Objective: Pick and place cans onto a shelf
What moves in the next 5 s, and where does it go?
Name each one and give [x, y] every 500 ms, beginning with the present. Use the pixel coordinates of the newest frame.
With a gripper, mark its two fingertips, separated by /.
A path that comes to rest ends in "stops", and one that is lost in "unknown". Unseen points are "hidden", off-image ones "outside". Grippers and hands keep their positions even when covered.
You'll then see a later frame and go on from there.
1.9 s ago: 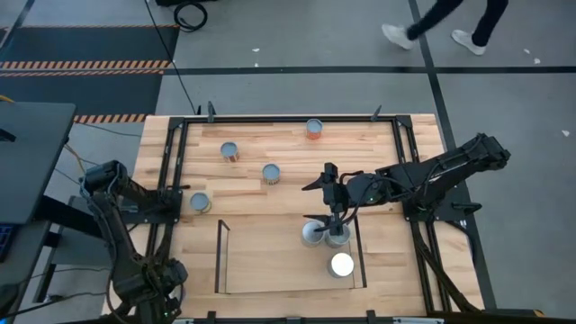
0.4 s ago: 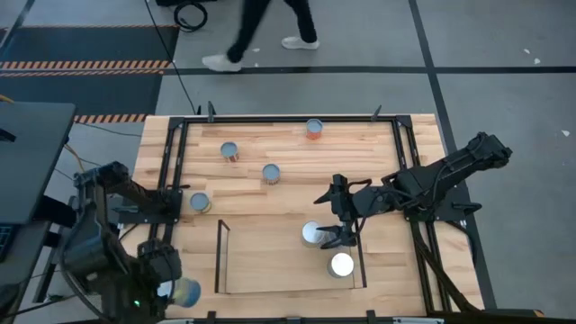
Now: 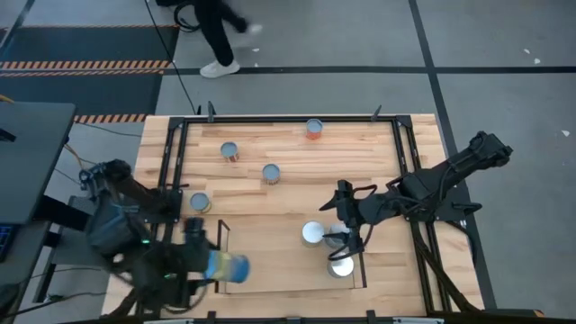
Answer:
tall can with blue and yellow label: [225, 266] [280, 256] hidden hidden hidden hidden hidden hidden [291, 259] [297, 262] [303, 265]
robot's left gripper: [221, 251]/[217, 280] [271, 240]/[269, 264] [275, 246]/[273, 270] [282, 247]/[280, 272] [288, 247]/[287, 272] [293, 246]/[292, 271] [295, 244]/[294, 270] [281, 234]/[280, 261] [246, 220]/[252, 245] [261, 220]/[265, 246] [263, 212]/[268, 237]
robot's right gripper: [323, 235]/[320, 210] [334, 228]/[332, 203] [336, 228]/[334, 202] [334, 231]/[331, 206] [334, 233]/[331, 207] [334, 233]/[330, 208] [336, 242]/[330, 216] [317, 260]/[310, 234] [295, 277]/[289, 256] [288, 264]/[288, 263] [299, 270]/[299, 269]

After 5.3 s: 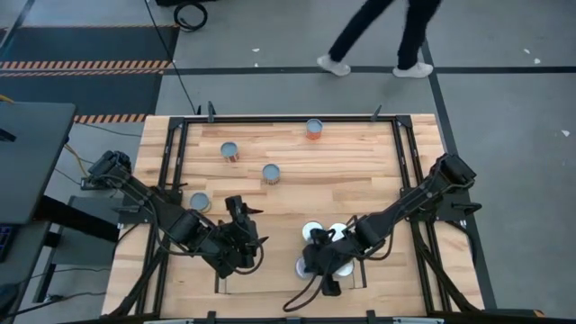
robot's right gripper: [307, 271]/[307, 271] [312, 269]/[312, 269] [311, 272]/[311, 271] [313, 268]/[313, 268] [313, 269]/[313, 269] [315, 269]/[315, 269] [311, 252]/[311, 252] [312, 231]/[312, 230] [310, 234]/[310, 233] [313, 231]/[313, 231] [336, 259]/[336, 259]

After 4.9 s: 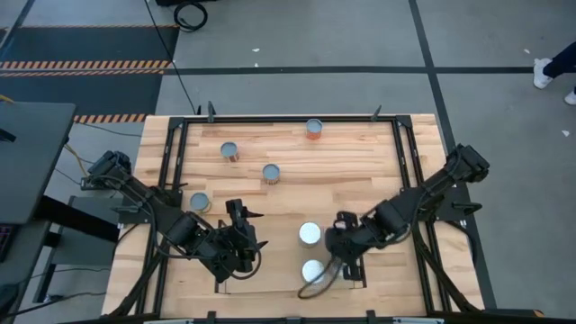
robot's right gripper: [334, 253]/[334, 253] [341, 267]/[341, 267] [339, 272]/[339, 272] [341, 272]/[341, 272] [347, 275]/[347, 275] [341, 274]/[341, 274] [342, 274]/[342, 274] [344, 273]/[344, 273] [317, 270]/[317, 270] stops

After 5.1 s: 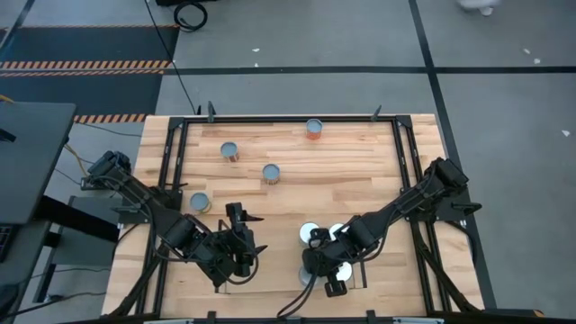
robot's left gripper: [264, 220]/[267, 245] [264, 220]/[267, 245] [264, 223]/[267, 249] [265, 223]/[268, 249] [265, 223]/[268, 249] [267, 221]/[269, 247] [279, 180]/[284, 200] [268, 159]/[278, 174] stops
robot's right gripper: [314, 270]/[314, 270] [312, 269]/[312, 269] [341, 273]/[341, 273] [342, 273]/[342, 273] [343, 274]/[343, 274] [332, 271]/[332, 271] [340, 266]/[340, 266] [354, 232]/[354, 232] [351, 216]/[351, 216] stops

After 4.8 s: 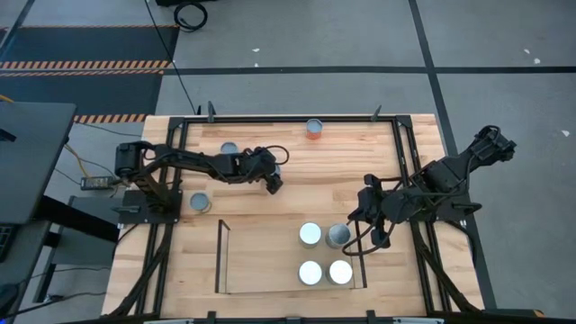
small grey-topped can: [272, 174] [271, 174] [271, 174] hidden hidden [275, 229] [277, 236] [278, 241] stops
robot's left gripper: [267, 162]/[280, 175] [266, 162]/[279, 175] [264, 165]/[278, 176] [267, 163]/[280, 174] [268, 166]/[279, 176] [269, 206]/[279, 220] [279, 227]/[290, 240] [279, 232]/[291, 248] [279, 232]/[289, 251] [278, 225]/[286, 246] [254, 212]/[258, 238]
robot's right gripper: [349, 218]/[349, 218] [349, 219]/[349, 219] [349, 219]/[349, 219] [348, 219]/[348, 219] [347, 220]/[347, 220] [343, 210]/[343, 210] [343, 211]/[343, 210] [345, 214]/[344, 213] [345, 215]/[344, 211] [332, 202]/[333, 193] [328, 160]/[334, 144]

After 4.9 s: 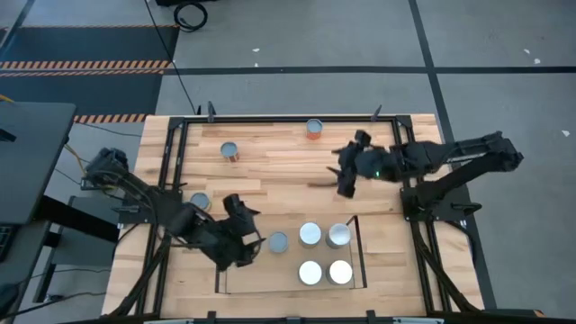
small can with orange label: [313, 129] [313, 129] [313, 129] hidden hidden hidden hidden hidden [271, 237] [269, 269] [271, 293]
robot's left gripper: [260, 213]/[266, 238] [241, 204]/[247, 228] [244, 183]/[253, 206] [236, 173]/[245, 195] [229, 175]/[239, 197] [227, 173]/[237, 194] [218, 173]/[227, 195] [207, 162]/[217, 185] [204, 159]/[215, 182] stops
robot's right gripper: [327, 168]/[332, 153] [336, 145]/[341, 127] [324, 148]/[331, 133] [311, 144]/[318, 134] [304, 139]/[312, 130] [310, 137]/[314, 133] [306, 141]/[307, 141] [284, 183]/[284, 183] [276, 241]/[275, 241] [277, 277]/[277, 277] [279, 298]/[279, 298]

